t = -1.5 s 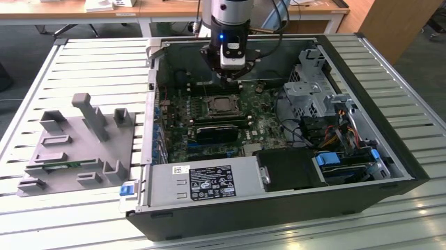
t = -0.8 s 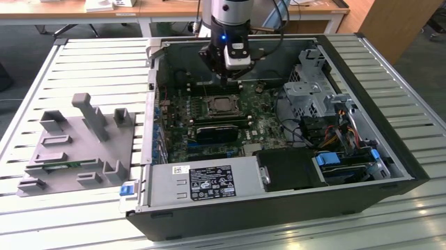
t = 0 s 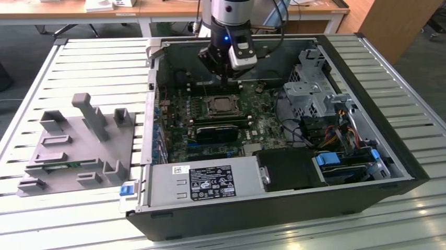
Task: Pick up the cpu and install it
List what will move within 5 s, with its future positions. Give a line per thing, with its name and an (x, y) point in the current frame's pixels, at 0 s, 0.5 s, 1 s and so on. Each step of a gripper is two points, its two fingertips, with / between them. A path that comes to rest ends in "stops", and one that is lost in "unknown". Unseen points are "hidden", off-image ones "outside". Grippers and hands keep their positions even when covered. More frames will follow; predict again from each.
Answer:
gripper: (224, 94)/(224, 93) (224, 92)/(223, 92) (224, 93)/(224, 93) (224, 93)/(224, 93) (224, 93)/(224, 93) (224, 94)/(224, 94) (220, 94)/(220, 94) (215, 95)/(214, 95) (210, 95)/(210, 95) (206, 96)/(206, 96) (202, 96)/(202, 96)

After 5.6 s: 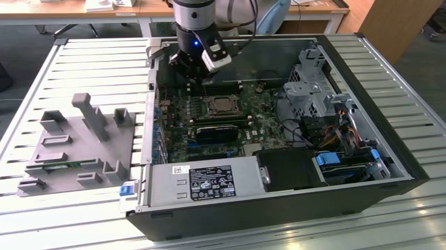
thin metal CPU socket lever: (205, 90) (205, 90) (205, 90) (205, 90) (206, 90) (208, 90) (215, 90) (219, 91) stops
gripper: (199, 95)/(199, 95) (198, 92)/(198, 92) (198, 92)/(197, 92) (199, 91)/(199, 91) (203, 91)/(203, 91) (206, 91)/(205, 91) (206, 90)/(206, 90) (209, 90)/(209, 90) (211, 91)/(211, 91) stops

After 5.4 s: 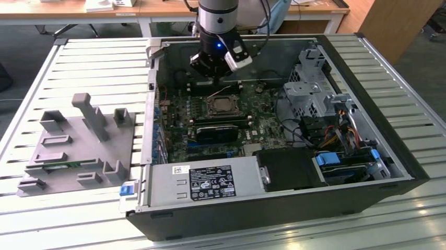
gripper: (215, 92)/(215, 92) (216, 92)/(216, 92) (217, 92)/(217, 92) (218, 93)/(218, 93) (219, 93)/(218, 93) (220, 93)/(219, 93) (221, 93)/(221, 93) (222, 93)/(222, 93) stops

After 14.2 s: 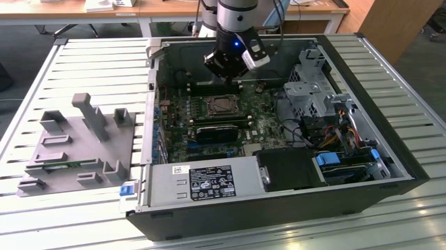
gripper: (227, 92)/(227, 92) (228, 93)/(227, 93) (228, 95)/(228, 95) (229, 98)/(229, 98) (230, 102)/(230, 102) (230, 104)/(229, 104) (229, 104)/(229, 104) (230, 108)/(230, 108) (228, 109)/(228, 109) (227, 111)/(227, 111) (220, 113)/(220, 113)

